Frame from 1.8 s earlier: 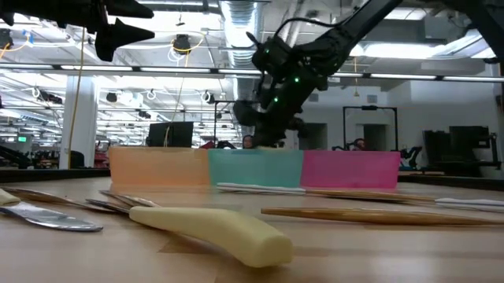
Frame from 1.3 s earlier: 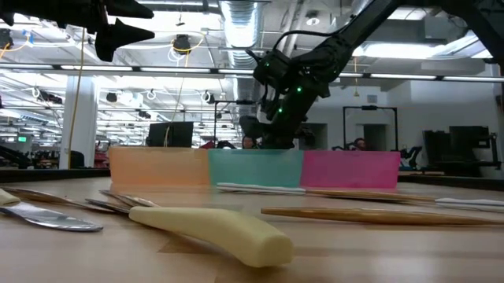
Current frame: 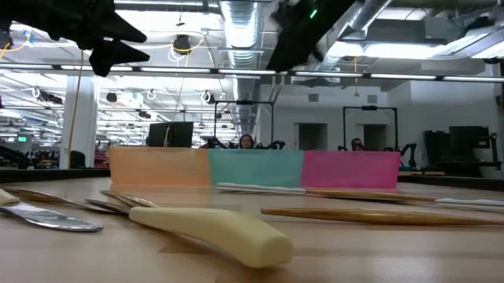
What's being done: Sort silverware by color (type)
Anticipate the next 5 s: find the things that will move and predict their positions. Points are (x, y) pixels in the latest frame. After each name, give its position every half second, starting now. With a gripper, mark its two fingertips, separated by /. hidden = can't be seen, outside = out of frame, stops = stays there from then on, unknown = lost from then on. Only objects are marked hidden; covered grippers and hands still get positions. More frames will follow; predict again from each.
cream-handled fork: (206, 230) (206, 230) (206, 230) (206, 230) (206, 231) (195, 234) (190, 236) (195, 235) stops
gold fork: (138, 202) (138, 202) (138, 202) (138, 202) (138, 202) (146, 202) (166, 181) (185, 125) (171, 57) (164, 7) (167, 6)
robot's left gripper: (149, 58)/(148, 43) (151, 67)/(135, 48) (168, 90)/(140, 80) (166, 141)/(118, 139) (164, 202)/(115, 205) (144, 209)/(132, 210) (142, 200)/(141, 200) (193, 125)/(193, 125) (200, 42)/(200, 42) outside outside
robot's right gripper: (267, 70)/(275, 74) (306, 22)/(310, 30) (298, 49)/(302, 55) (299, 54)/(303, 60) (301, 57)/(305, 62) (301, 57)/(305, 62) (302, 57)/(305, 62) (302, 58)/(307, 63) (288, 52)/(294, 57) outside outside

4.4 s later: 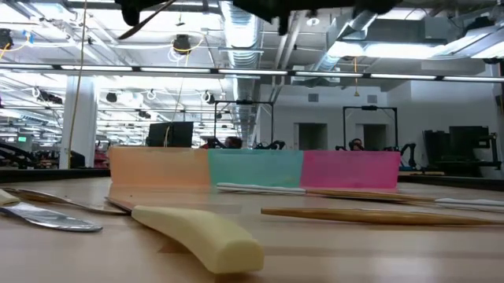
gold fork: (164, 7) (167, 6) (170, 5) (173, 5) (190, 40) (184, 76) (178, 98) (174, 118) (169, 138) stops
robot's left gripper: outside outside outside outside (175, 9)/(177, 5) outside (136, 11)/(138, 5) (136, 12)/(138, 7) stops
robot's right gripper: outside/(232, 4) outside/(192, 3) outside outside (197, 20)/(198, 22) (185, 60)/(186, 60) (170, 105)/(171, 104) (158, 135)/(158, 134) (159, 136)/(159, 135) stops

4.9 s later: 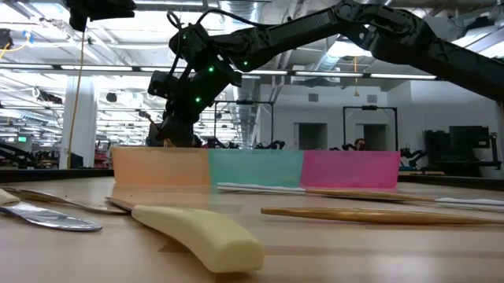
gold knife: (386, 197) (386, 197) (386, 197) (386, 197) (386, 197) (386, 197) (386, 197) (386, 197) (392, 197) (400, 190) (397, 187)
robot's right gripper: (160, 139)/(161, 136) (159, 144)/(161, 137) (172, 92)/(176, 85) (274, 15)/(274, 23) (358, 21)/(354, 31) (389, 112)/(385, 122) (423, 197)/(419, 192) (437, 224)/(432, 218) (430, 220)/(429, 218) (416, 196)/(416, 196) (404, 180)/(403, 179)

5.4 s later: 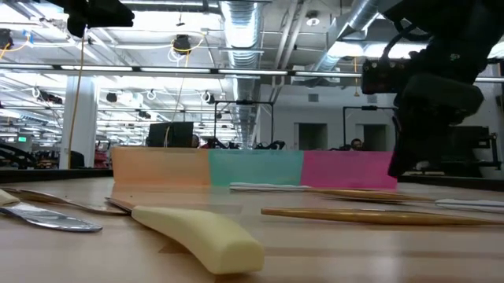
gold knife: (380, 195) (380, 195) (378, 195) (366, 169) (318, 102) (260, 46) (222, 31) (182, 66) (171, 117) (177, 129) (180, 141)
robot's right gripper: (392, 177)/(392, 176) (381, 205)/(381, 200) (388, 214)/(388, 214) (360, 176)/(360, 176) (289, 95)/(289, 95) (254, 29)/(254, 30) (221, 21)/(221, 22) (176, 42)/(176, 43) (170, 97)/(171, 98) (177, 112)/(177, 113) (178, 126)/(179, 127)

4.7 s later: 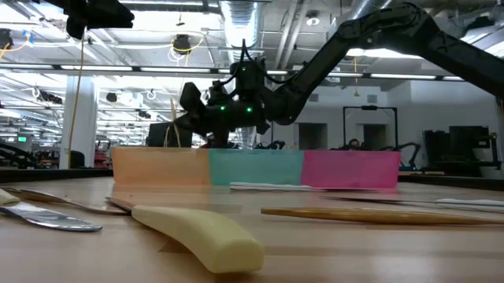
gold knife: (177, 136) (182, 144) (185, 146) (185, 146) hidden hidden hidden hidden hidden hidden hidden
robot's right gripper: (176, 120)/(177, 121) (180, 128)/(180, 128) (184, 134)/(184, 135) (183, 134)/(185, 135) (182, 132)/(185, 135) (178, 123)/(184, 130) (185, 78)/(188, 86) (225, 2)/(228, 11) outside outside outside

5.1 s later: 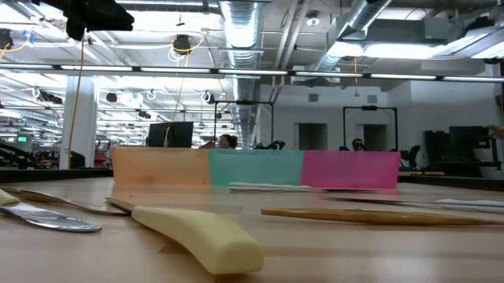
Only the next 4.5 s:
robot's left gripper: (133, 29)/(136, 24) (133, 29)/(136, 24) (133, 28)/(136, 22) (135, 26)/(137, 20) (138, 26)/(139, 18) (157, 23)/(157, 14) outside (115, 6)/outside (121, 36)/(121, 29) (123, 43)/(124, 36)
robot's right gripper: outside/(368, 0) (361, 7)/(363, 15) outside outside outside (279, 11)/(279, 22) outside/(356, 1) (376, 47)/(377, 54) (392, 107)/(392, 114) (412, 157)/(413, 162)

